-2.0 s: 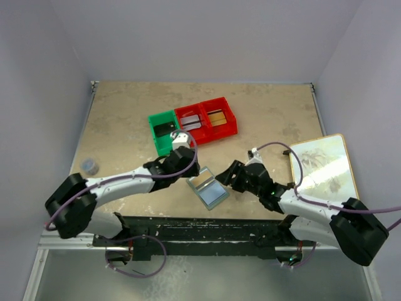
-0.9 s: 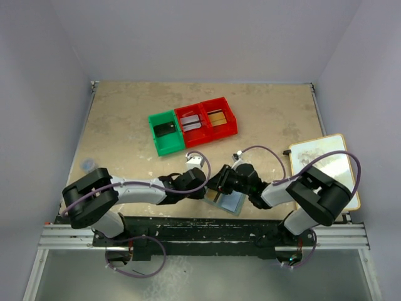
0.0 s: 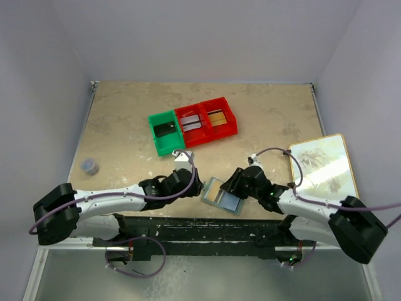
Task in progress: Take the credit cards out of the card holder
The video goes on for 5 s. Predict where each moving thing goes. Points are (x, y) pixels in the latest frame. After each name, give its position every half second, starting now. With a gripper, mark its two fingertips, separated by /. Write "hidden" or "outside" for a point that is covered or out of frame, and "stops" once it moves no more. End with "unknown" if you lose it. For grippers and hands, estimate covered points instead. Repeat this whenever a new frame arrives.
pale green card holder: (223, 196) (214, 192) (216, 192) (217, 193) (216, 192) (217, 192) (220, 191) (223, 190) stops
gold credit card with black stripe: (215, 191) (204, 191) (207, 191) (207, 191) (206, 190) (207, 190) (209, 190) (212, 190) stops
robot's left gripper: (196, 184)/(202, 185) (185, 184)/(192, 184) (203, 190)/(208, 191) (204, 189)/(206, 189) (203, 189)/(206, 190) (197, 189)/(200, 190) (202, 192)/(202, 193) (202, 192)/(203, 193) (205, 192)/(206, 192) (209, 190)/(215, 191) (207, 190)/(209, 190)
robot's right gripper: (221, 187)/(227, 189) (207, 183)/(212, 184) (213, 184)/(217, 185) (213, 189)/(214, 190) (212, 190)/(213, 190) (213, 190)/(215, 191) (213, 190)/(215, 191) (216, 189)/(216, 189) (220, 187)/(220, 187) (217, 190)/(217, 190) (217, 189)/(217, 190)

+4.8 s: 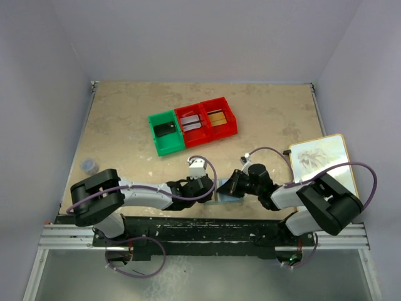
robot's left gripper: (207, 190)/(210, 191) (207, 190)/(209, 190) (207, 190)/(208, 190) (207, 190)/(208, 190) (207, 190)/(208, 190) (207, 190)/(208, 190) (207, 190)/(208, 190) (205, 191)/(210, 191) (216, 192)/(218, 192) (210, 193)/(211, 193) (213, 192)/(214, 192)

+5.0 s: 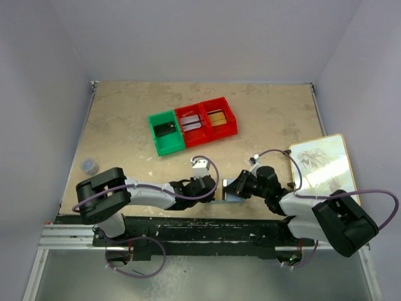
gold credit card with black stripe: (219, 191) (220, 190) (222, 189) (222, 189) (222, 189) (222, 189) (223, 189) (224, 189) (226, 185) (233, 167) (224, 140)
robot's left gripper: (213, 192)/(214, 192) (213, 192)/(214, 192) (211, 192)/(212, 192) (216, 189)/(220, 189) (216, 193)/(219, 193) (216, 191)/(219, 191) (218, 192)/(220, 192) (218, 191)/(219, 191) (216, 191)/(218, 191) (197, 185)/(206, 185) (160, 177)/(174, 174)
robot's right gripper: (224, 189)/(225, 189) (224, 190)/(224, 190) (228, 188)/(228, 188) (227, 189)/(227, 189) (226, 190)/(226, 190) (226, 190)/(226, 190) (224, 189)/(226, 190) (224, 189)/(226, 190) (225, 188)/(225, 188) (237, 172)/(237, 172) (232, 137)/(232, 137)

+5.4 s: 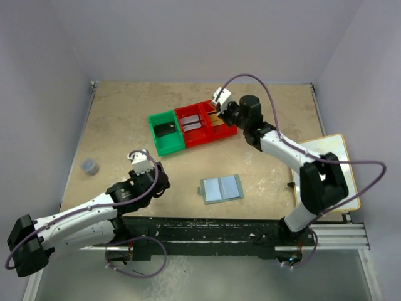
gold credit card with black stripe: (217, 118) (216, 118) (219, 128) (220, 130) (220, 131) (221, 132) (221, 132) (221, 131) (221, 131) (221, 130) hidden
robot's right gripper: (219, 110)/(219, 110) (217, 118)/(217, 118) (220, 135)/(220, 135) (222, 132)/(222, 132) (223, 125)/(223, 125) (224, 122)/(224, 122) (224, 126)/(225, 122) (220, 129)/(225, 118) (218, 125)/(218, 125) (218, 136)/(218, 136) (217, 136)/(217, 136)

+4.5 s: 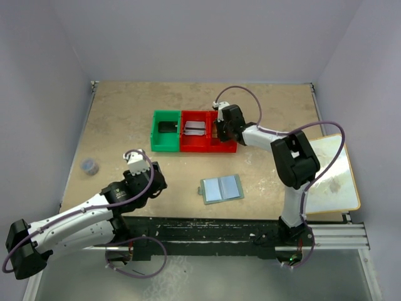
robot's left gripper: (145, 182)/(162, 177) (144, 182)/(161, 177) (143, 182)/(160, 176) (143, 182)/(160, 176) (137, 178)/(153, 170) (132, 177)/(149, 168) (131, 176)/(148, 167) (131, 177)/(147, 168) (132, 177)/(148, 169) (144, 177)/(161, 170) (169, 184)/(184, 180)
robot's right gripper: (218, 136)/(218, 136) (217, 136)/(217, 136) (217, 132)/(217, 132) (216, 119)/(217, 119) (190, 135)/(191, 135) (188, 136)/(189, 136) (189, 134)/(189, 134) (193, 131)/(193, 131) (195, 131)/(196, 130) (204, 125)/(214, 123) (227, 153)/(243, 154)

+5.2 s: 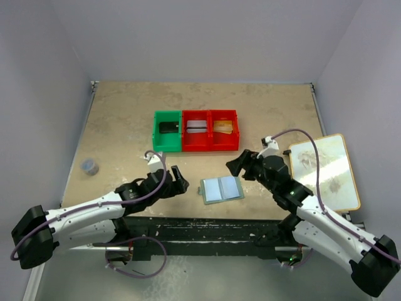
pale green card holder: (222, 189) (222, 189) (222, 189) (222, 189) (221, 189) (220, 189) (219, 189) (218, 188) (217, 188) (216, 188) (214, 187)
robot's left gripper: (173, 187)/(188, 183) (181, 191)/(196, 189) (189, 190)/(204, 188) (191, 191)/(197, 190) stops
robot's right gripper: (227, 163)/(241, 165) (229, 182)/(240, 185) (230, 185)/(241, 188) (230, 186)/(240, 189) (229, 183)/(239, 185) (229, 186)/(238, 188) (228, 185)/(235, 187) (227, 186)/(235, 187) (226, 185)/(232, 186) (224, 185)/(230, 186) (220, 183)/(225, 184)

